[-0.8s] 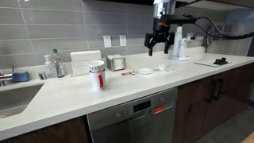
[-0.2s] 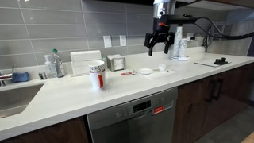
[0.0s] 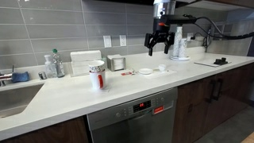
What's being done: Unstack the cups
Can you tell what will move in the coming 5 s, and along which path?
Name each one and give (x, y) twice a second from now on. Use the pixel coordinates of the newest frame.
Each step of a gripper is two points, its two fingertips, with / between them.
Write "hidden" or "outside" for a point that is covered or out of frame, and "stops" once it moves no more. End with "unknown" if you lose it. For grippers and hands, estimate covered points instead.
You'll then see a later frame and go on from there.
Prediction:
patterned paper cup: (97, 71) (97, 71) (97, 71) (97, 71) (97, 71) (97, 71) (97, 71) (97, 71) (96, 71) (95, 64) (97, 44)
gripper: (165, 54)/(151, 56) (165, 54)/(151, 56) (152, 44)/(138, 46) (129, 39)/(112, 40) (125, 48)/(109, 51) (119, 48)/(104, 50) (112, 59)/(97, 59) (110, 62)/(99, 62) (104, 65)/(102, 65) (103, 58)/(102, 58) (105, 38)/(104, 38)

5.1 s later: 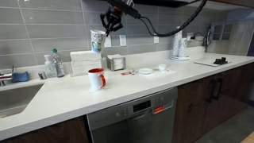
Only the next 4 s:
patterned paper cup: (98, 41) (106, 45) (114, 49) (120, 55) (122, 63) (120, 66) (118, 69) stops
gripper: (107, 36)/(107, 36) (124, 40)/(124, 40) (125, 41)/(124, 40) (127, 50)/(126, 50) (129, 58)/(129, 58) (127, 61)/(126, 61) (124, 63)/(123, 63) (127, 58)/(120, 57) (137, 44)/(125, 41)

